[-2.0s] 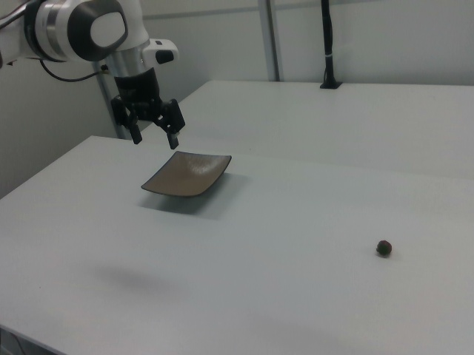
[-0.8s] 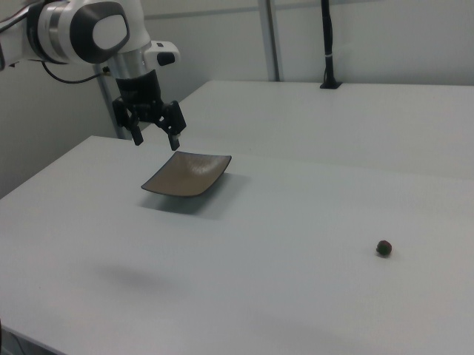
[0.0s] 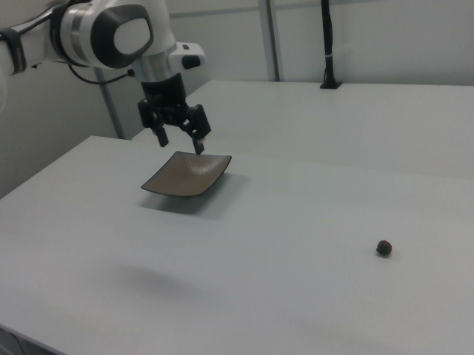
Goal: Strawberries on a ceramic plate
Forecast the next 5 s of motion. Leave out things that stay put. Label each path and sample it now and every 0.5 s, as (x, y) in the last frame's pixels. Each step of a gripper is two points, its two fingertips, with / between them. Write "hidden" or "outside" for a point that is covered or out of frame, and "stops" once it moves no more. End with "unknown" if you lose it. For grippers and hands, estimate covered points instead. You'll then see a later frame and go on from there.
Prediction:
small dark strawberry: (384, 248) (384, 248) (384, 248) (384, 248) (384, 248) (384, 248) (384, 248) (384, 248) (383, 247) (382, 246) (368, 215)
gripper: (198, 152)/(165, 146) (231, 156)/(199, 148) (258, 163)/(227, 154) (284, 174)/(253, 163) (324, 188)/(294, 177) (365, 209)/(334, 196) (384, 226)/(354, 212) (395, 245)/(365, 228) (393, 253)/(372, 241) (389, 248)/(379, 243) (385, 220)/(375, 214)

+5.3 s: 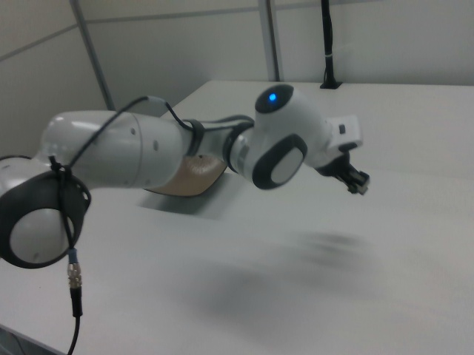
small dark strawberry: (355, 188) (299, 166) (243, 145) (220, 149) (197, 153) (192, 164) (186, 175) (181, 183) stops
gripper: (366, 193)/(356, 188) (312, 165)/(302, 161) (250, 149)/(240, 145) (208, 151)/(199, 149) (203, 155)/(194, 153) (197, 167)/(189, 165) (195, 175)/(187, 173) (201, 175)/(177, 168) (194, 164)/(168, 157) (178, 155)/(150, 146) (161, 161)/(133, 154)

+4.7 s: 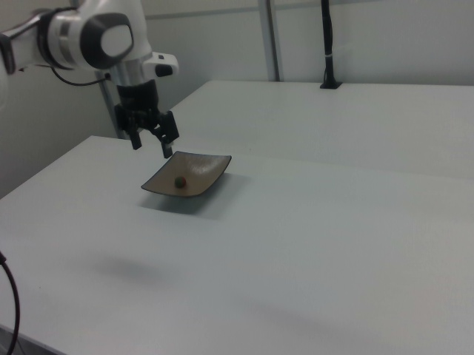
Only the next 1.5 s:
gripper: (168, 156)/(140, 149) (171, 166)/(142, 158) (179, 158)/(149, 152) (185, 148)/(155, 140)

